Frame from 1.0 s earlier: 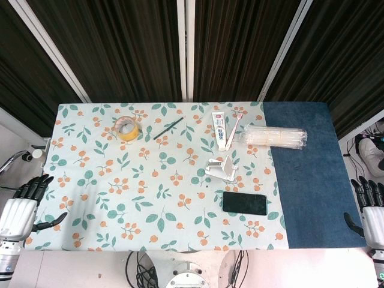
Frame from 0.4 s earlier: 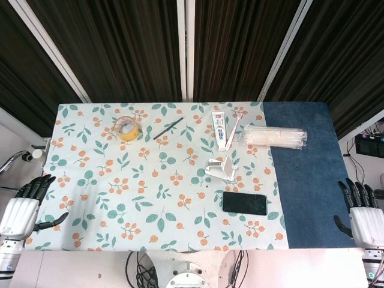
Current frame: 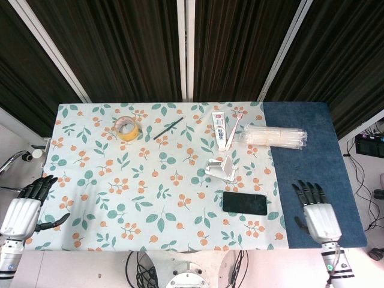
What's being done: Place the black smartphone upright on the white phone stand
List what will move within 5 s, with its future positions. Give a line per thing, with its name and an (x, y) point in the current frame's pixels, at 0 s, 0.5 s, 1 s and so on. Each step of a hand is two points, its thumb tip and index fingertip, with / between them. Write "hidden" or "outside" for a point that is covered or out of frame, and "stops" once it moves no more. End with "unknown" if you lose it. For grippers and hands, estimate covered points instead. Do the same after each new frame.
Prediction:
black smartphone: (245, 203) (245, 203) (245, 203) (245, 203) (245, 203) (243, 203) (243, 203) (243, 202) (244, 201) (244, 199) (244, 181)
right robot hand: (296, 217)/(293, 184) (263, 218)/(257, 185) (247, 217)/(241, 184) (240, 215)/(236, 183) (237, 213)/(233, 187) (236, 213)/(232, 189) (235, 213)/(231, 190) (236, 211)/(232, 189) (236, 210)/(233, 187) (236, 209)/(233, 185) (236, 193)/(236, 165)

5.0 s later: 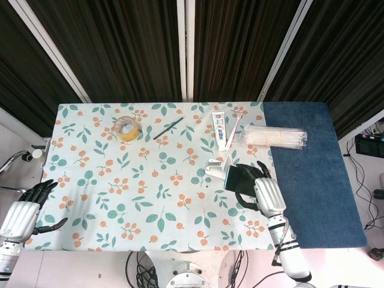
black smartphone: (244, 181) (244, 165) (226, 163) stops
right robot hand: (236, 193)/(236, 165) (238, 174)/(241, 148) (221, 171)/(223, 146) (221, 169)/(224, 143) (223, 168)/(227, 144) (224, 169)/(229, 146) (224, 170)/(229, 147) (224, 169)/(229, 146) (224, 170)/(228, 147) (222, 173)/(228, 146) (228, 180)/(237, 145)

